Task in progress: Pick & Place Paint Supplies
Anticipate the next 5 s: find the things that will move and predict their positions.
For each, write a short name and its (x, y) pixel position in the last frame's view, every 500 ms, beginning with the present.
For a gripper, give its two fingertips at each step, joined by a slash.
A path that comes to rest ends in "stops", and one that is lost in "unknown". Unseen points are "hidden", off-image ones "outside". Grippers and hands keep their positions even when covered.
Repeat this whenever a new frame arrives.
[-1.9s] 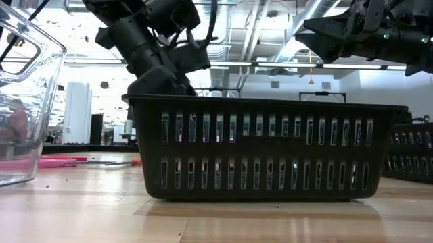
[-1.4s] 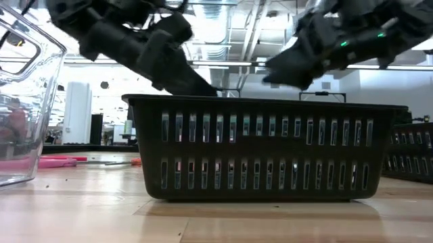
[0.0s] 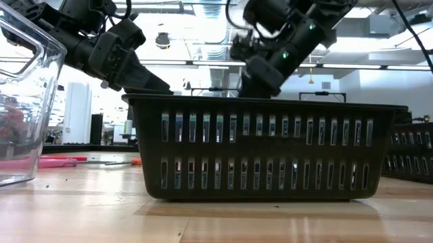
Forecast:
pink paint bottle: hidden hidden hidden (216, 144) (221, 140) (208, 96) (189, 39) (197, 35) (207, 35) stops
robot's left gripper: (172, 93)/(170, 89) (191, 121)/(191, 121) (207, 137)/(207, 147) (203, 144)/(201, 154) (203, 147)/(203, 151) (202, 96)/(203, 95) (184, 52)/(185, 46) (194, 42)/(195, 34) (203, 49)/(205, 42) stops
robot's right gripper: (227, 118)/(230, 117) (226, 11)/(222, 26) (259, 29)/(252, 42) (262, 33)/(255, 45) (262, 33)/(255, 46) (261, 4)/(252, 21) outside outside/(230, 15) outside/(225, 11) outside/(219, 9) outside/(218, 3)

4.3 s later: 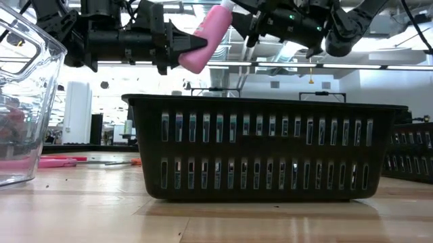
pink paint bottle: (208, 38) (207, 36) (208, 38) (216, 70) (228, 95) (233, 113) (230, 124) stops
robot's left gripper: (203, 48)/(205, 42) (203, 48)/(205, 41) (195, 49)/(197, 41) (174, 41)/(172, 32) (174, 40)/(172, 31) (174, 40)/(172, 31) (174, 40)/(172, 31) (173, 45)/(171, 37) (173, 47)/(170, 39) (172, 48)/(170, 40) (168, 58)/(165, 51)
robot's right gripper: outside/(222, 11) outside/(219, 3) outside/(217, 6) (217, 35)/(217, 39) (223, 68)/(225, 70) (226, 79)/(227, 81) (219, 96)/(220, 97) (220, 96)/(224, 99) (219, 91)/(223, 95) (218, 49)/(221, 56) (254, 15)/(251, 26)

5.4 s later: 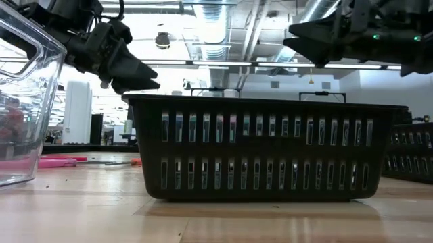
orange-handled scissors: (143, 162) (143, 162) (143, 162) (143, 162) (143, 162) (131, 162) (123, 151) (129, 111) (137, 72) (165, 49) (194, 28)
pink-handled scissors: (51, 163) (51, 163) (51, 163) (51, 163) (51, 163) (44, 164) (37, 165) stops
red-handled scissors: (71, 159) (71, 159) (71, 159) (71, 159) (71, 159) (63, 159) (40, 159) (43, 159) stops
robot's left gripper: (158, 85)/(157, 75) (156, 90)/(154, 79) (151, 114)/(149, 106) (143, 134)/(144, 128) (146, 158)/(148, 159) (145, 163)/(145, 163) (150, 153)/(150, 153) (155, 106)/(155, 106) (158, 69)/(158, 69) (189, 53)/(189, 53) (218, 27)/(218, 26)
robot's right gripper: (287, 30)/(283, 41) (285, 34)/(281, 45) (268, 46)/(266, 56) (268, 49)/(266, 59) stops

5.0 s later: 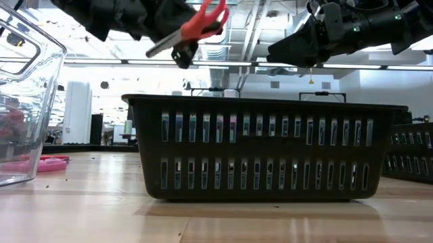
orange-handled scissors: (194, 28) (214, 30) (233, 57) (236, 56) (244, 66) (260, 93) (277, 120) (285, 143) (287, 163) (288, 175) (288, 175)
black slotted basket: (264, 147) (264, 147) (264, 147) (264, 147) (266, 147) (272, 148) (278, 148) stops
robot's left gripper: (218, 27)/(218, 26) (246, 33)/(246, 33) (263, 54)/(263, 54) (266, 55)/(266, 55) (267, 55)/(267, 54) (265, 62)/(265, 61) (266, 65)/(263, 58) (261, 45)/(252, 24) (186, 26)/(176, 13) (153, 47)/(144, 37) (151, 56)/(144, 48)
robot's right gripper: (267, 50)/(267, 57) (267, 52)/(269, 58) (273, 34)/(275, 41) (275, 34)/(276, 41) (275, 34)/(276, 41) (275, 34)/(276, 41) (275, 37)/(277, 44) (276, 43)/(277, 51) (272, 59)/(273, 71) (262, 122)/(269, 130) (272, 152)/(283, 155)

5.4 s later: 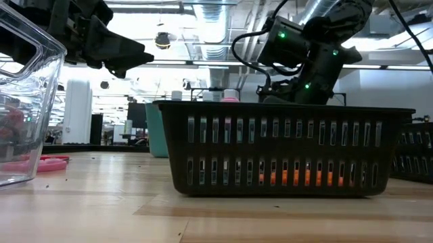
wide black paintbrush: hidden hidden hidden hidden (272, 69) (265, 90) hidden hidden hidden hidden hidden
robot's right gripper: (277, 172)/(286, 171) (284, 174)/(284, 174) (274, 158)/(274, 158) (259, 130)/(259, 130) (256, 83)/(256, 83) (250, 77)/(250, 77) (245, 98)/(245, 98) (245, 87)/(242, 102) (200, 84)/(211, 99) (204, 113)/(216, 122) (203, 154)/(217, 158)

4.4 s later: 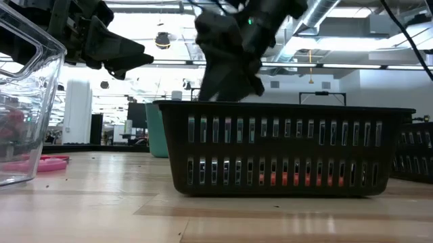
orange-handled scissors: (288, 175) (288, 175) (288, 175) (288, 175) (288, 175) (288, 175) (288, 175) (287, 175) (287, 175) (284, 178) (281, 182)
robot's right gripper: (201, 103)/(213, 113) (208, 141)/(221, 147) (209, 172)/(216, 172) (218, 166)/(218, 166) (208, 100)/(208, 100) (225, 85)/(225, 85) (237, 116)/(237, 116) (235, 108)/(237, 116) (259, 121)/(256, 117) (277, 140)/(267, 141) (269, 150)/(260, 147)

